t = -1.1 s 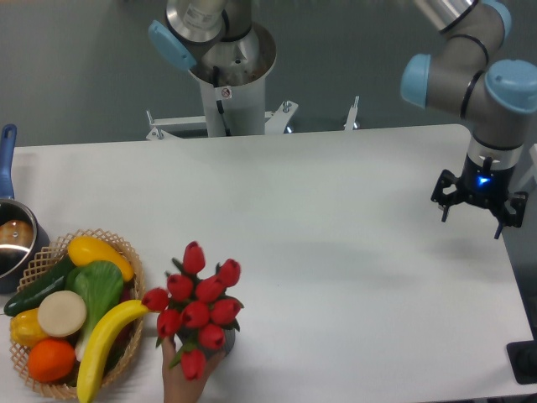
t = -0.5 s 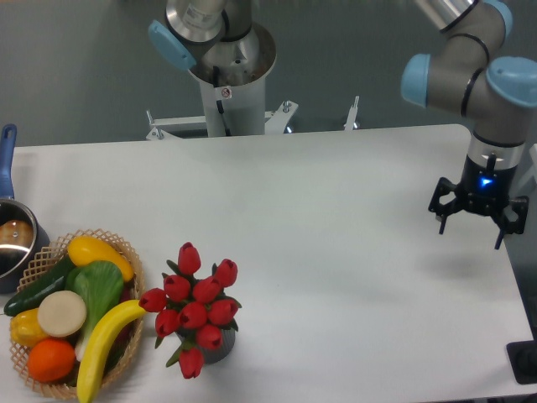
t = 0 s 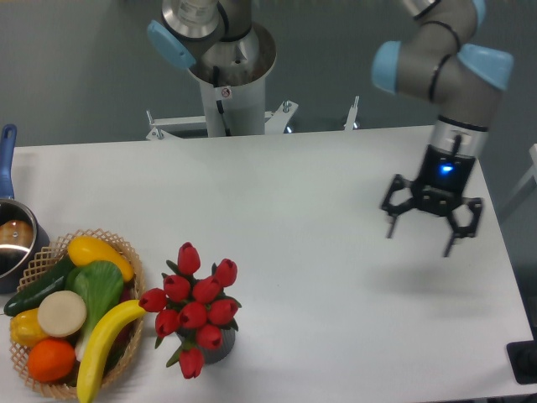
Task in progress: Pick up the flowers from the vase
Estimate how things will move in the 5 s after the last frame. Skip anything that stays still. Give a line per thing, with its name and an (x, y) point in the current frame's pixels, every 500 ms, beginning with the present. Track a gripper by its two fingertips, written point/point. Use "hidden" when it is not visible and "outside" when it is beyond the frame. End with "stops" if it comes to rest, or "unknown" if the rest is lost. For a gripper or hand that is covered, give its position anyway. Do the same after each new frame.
red tulip bouquet: (192, 307) (192, 307) (192, 307) (190, 308) (187, 310) (197, 310) (194, 290) (219, 270) (226, 246) (262, 233) (333, 245)
gripper: (438, 253)/(386, 236) (337, 263)/(292, 235) (255, 287)/(218, 246) (233, 317)/(199, 272) (203, 308)/(198, 301) (209, 292)/(209, 292) (200, 271)/(200, 271) (224, 254)/(224, 254) (230, 237)/(230, 237) (234, 220)/(234, 220) (361, 253)/(361, 253)

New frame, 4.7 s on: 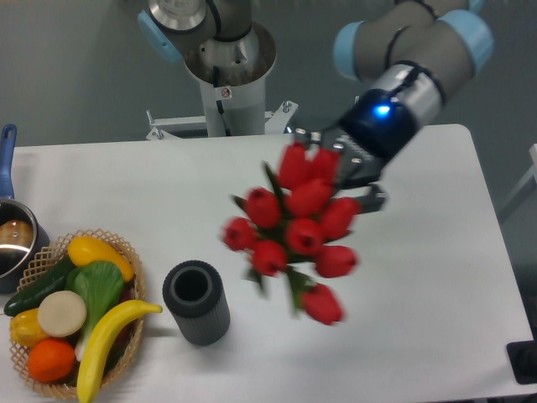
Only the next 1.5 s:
red tulip bouquet: (294, 231) (365, 257) (437, 283) (477, 297)
gripper: (287, 223)/(287, 223) (411, 270)/(411, 270) (462, 268)/(462, 268) unknown

